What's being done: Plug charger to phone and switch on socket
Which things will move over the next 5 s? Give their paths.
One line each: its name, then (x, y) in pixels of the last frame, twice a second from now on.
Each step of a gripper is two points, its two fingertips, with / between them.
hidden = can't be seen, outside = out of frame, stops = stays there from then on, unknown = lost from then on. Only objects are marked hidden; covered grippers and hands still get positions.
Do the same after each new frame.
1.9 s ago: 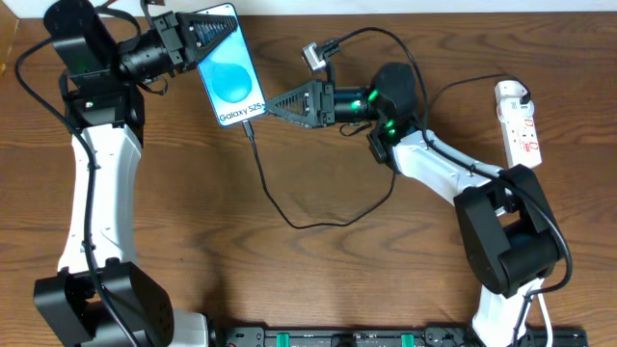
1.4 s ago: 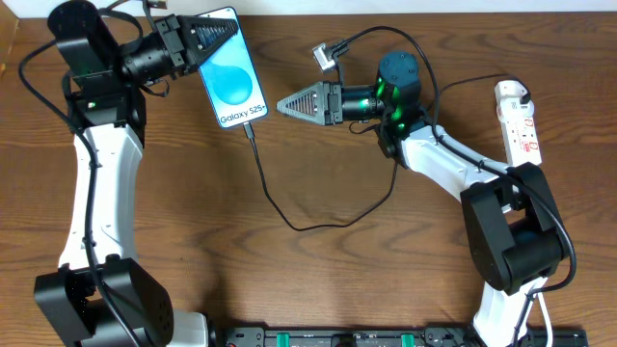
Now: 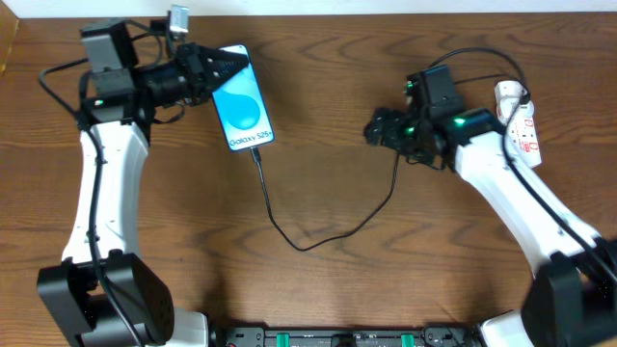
blue-screen Galaxy smartphone: (242, 98) (280, 122) (318, 146) (338, 155) (345, 156) (351, 159) (351, 165) (350, 165) (348, 165) stops
black charging cable: (382, 173) (399, 183) (416, 193) (425, 198) (429, 198) (433, 199) stops
robot's left gripper: (248, 62)/(249, 61) (296, 95)/(297, 94) (331, 123)/(332, 123) (355, 126)/(357, 126) (357, 129)/(358, 129) (354, 132)/(355, 132) (355, 142)/(356, 142) (353, 144)/(362, 140) (347, 144)/(376, 132) (330, 150)/(362, 137) (322, 151)/(356, 139)
robot's right gripper: (366, 131)/(402, 145) (396, 119)/(437, 132) (399, 126)/(441, 139) (400, 130)/(442, 143) stops

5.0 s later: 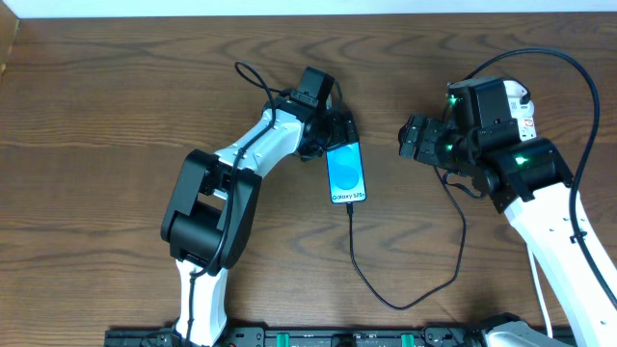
robot's left gripper: (322, 151)/(356, 139) (293, 158)/(330, 153) (269, 125)/(314, 126) (262, 129)/(308, 131) stops
robot's right gripper: (402, 133)/(445, 146) (402, 133)/(445, 146) (400, 135)/(448, 149) (401, 139)/(449, 153) (432, 132)/(479, 147) (519, 96)/(568, 114) (520, 99)/(561, 112) (516, 103)/(556, 109) (518, 94)/(559, 98) (505, 113)/(543, 117) (499, 117)/(536, 121)

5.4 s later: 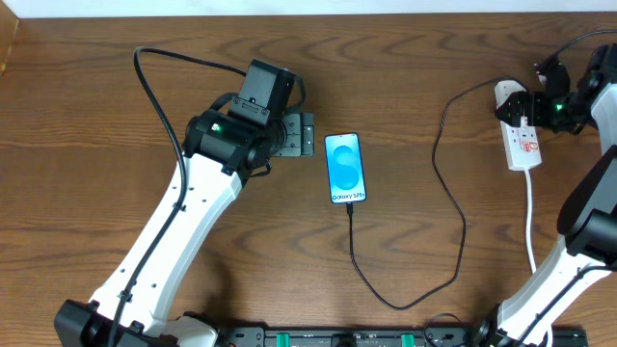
robot's left gripper: (261, 129)/(308, 131) (261, 129)/(308, 131) (261, 129)/(308, 131) (261, 129)/(308, 131) (261, 129)/(308, 131) (261, 129)/(308, 131) (261, 129)/(308, 131) (261, 129)/(308, 131) (259, 135)/(305, 137) (231, 157)/(278, 158) (192, 154)/(238, 144)
robot's right gripper: (499, 112)/(535, 116) (498, 109)/(534, 116) (492, 111)/(528, 119) (492, 113)/(527, 122) (531, 100)/(572, 117) (568, 64)/outside (589, 54)/outside stops

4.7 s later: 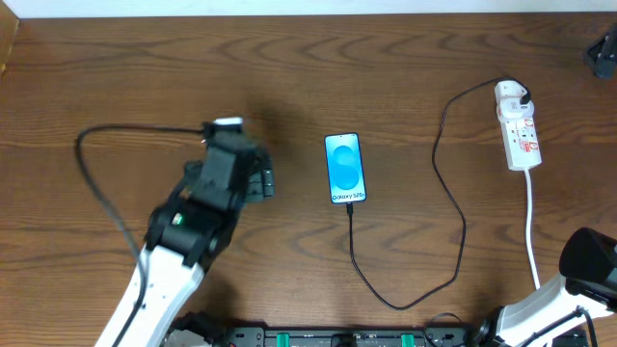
robot's left gripper: (214, 162)/(261, 160) (171, 151)/(215, 138) (143, 177)/(185, 162) (144, 195)/(185, 178) (148, 207)/(189, 189) (157, 201)/(204, 192) (162, 198)/(210, 194) stops

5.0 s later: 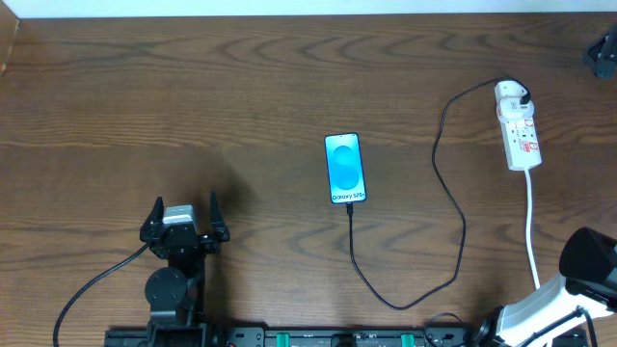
robot's right gripper: (589, 53)/outside (570, 39)/outside (511, 70)/(567, 73) (480, 129)/(537, 125) (464, 180)/(518, 176) (468, 193)/(521, 193) (471, 191)/(526, 193) (471, 191)/(526, 193) (466, 192)/(520, 192) (460, 193)/(514, 191) (460, 193)/(514, 191)

